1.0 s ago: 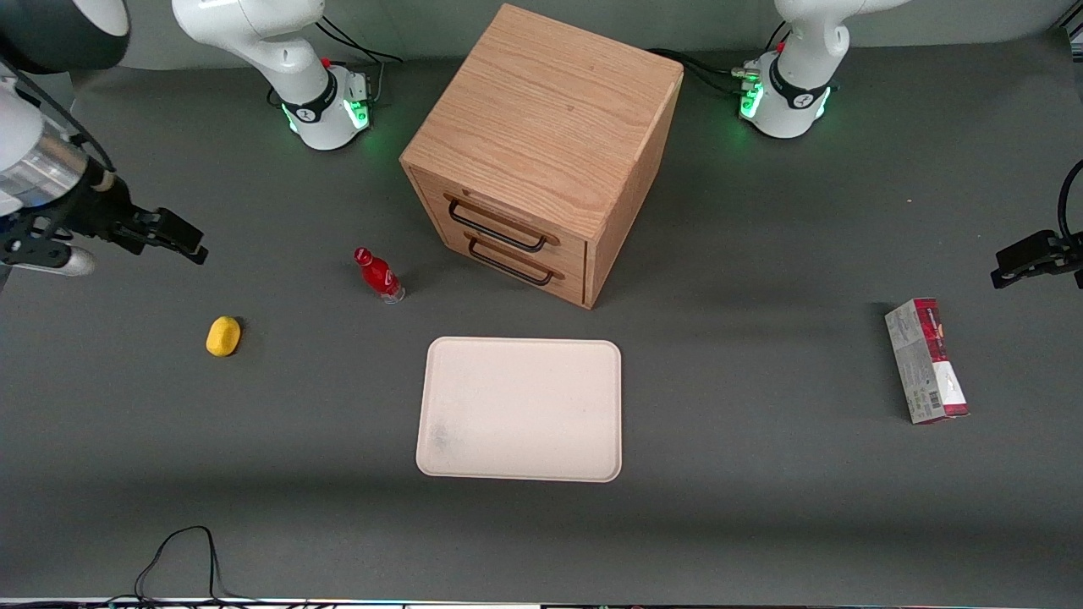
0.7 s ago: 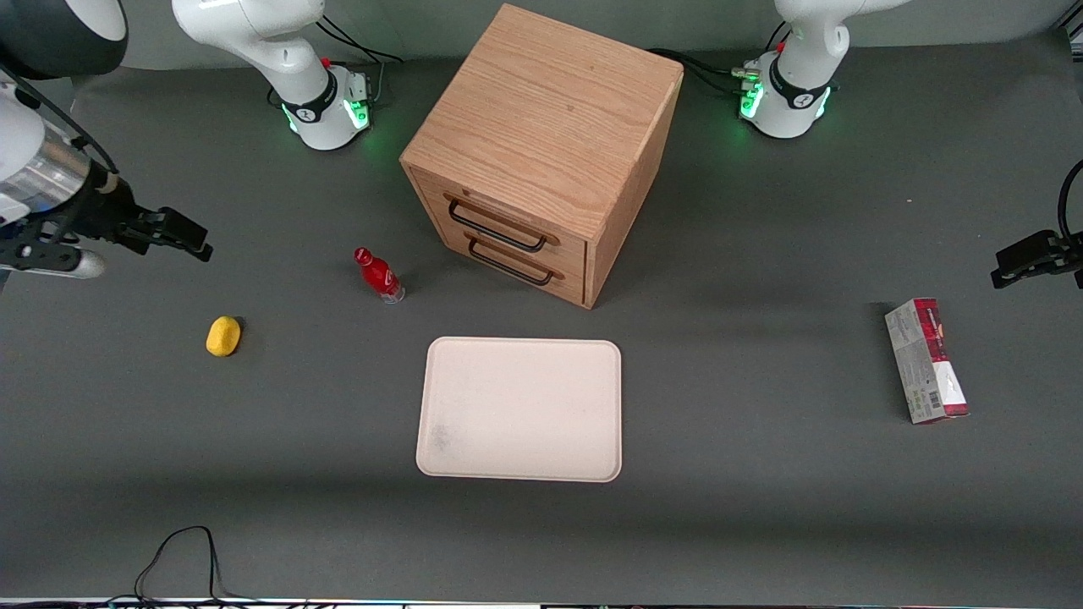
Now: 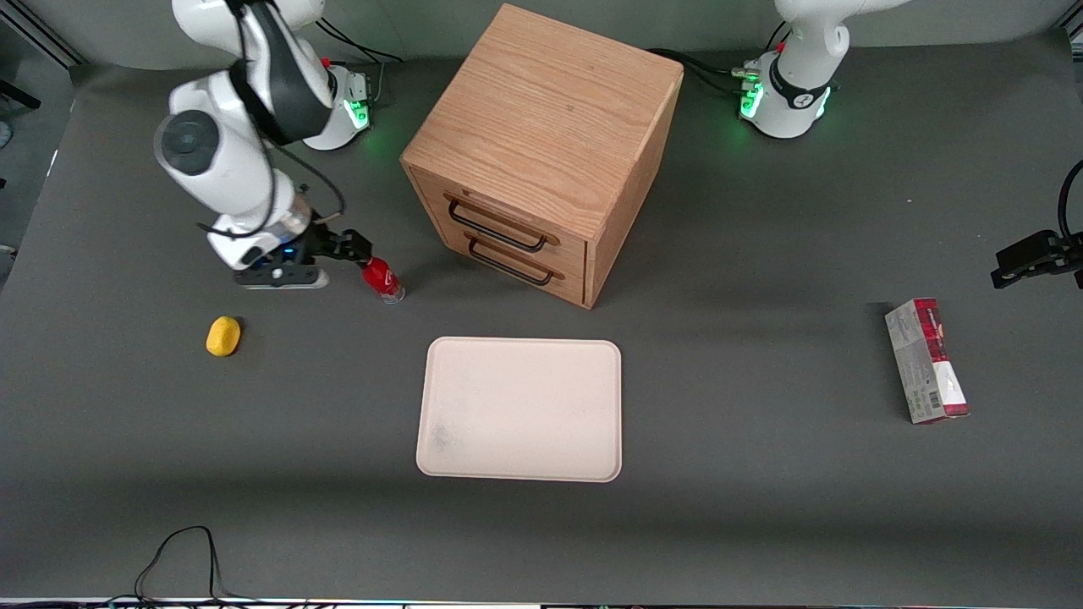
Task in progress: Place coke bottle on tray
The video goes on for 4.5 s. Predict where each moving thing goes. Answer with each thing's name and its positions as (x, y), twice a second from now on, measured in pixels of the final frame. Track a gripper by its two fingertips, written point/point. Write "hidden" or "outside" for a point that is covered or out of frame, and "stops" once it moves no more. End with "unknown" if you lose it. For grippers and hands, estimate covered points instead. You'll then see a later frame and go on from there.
red coke bottle: (379, 276) (379, 276) (379, 276) (374, 281) (361, 289) (375, 362) (426, 441) (437, 443) stops
gripper: (314, 266)/(363, 265) (348, 265)/(393, 265) (358, 264)/(387, 264) (363, 272)/(380, 272) (332, 272)/(352, 272) (345, 351)/(366, 349) (408, 435)/(426, 433) (405, 436)/(443, 433) (322, 406)/(380, 407) (200, 266)/(255, 274)

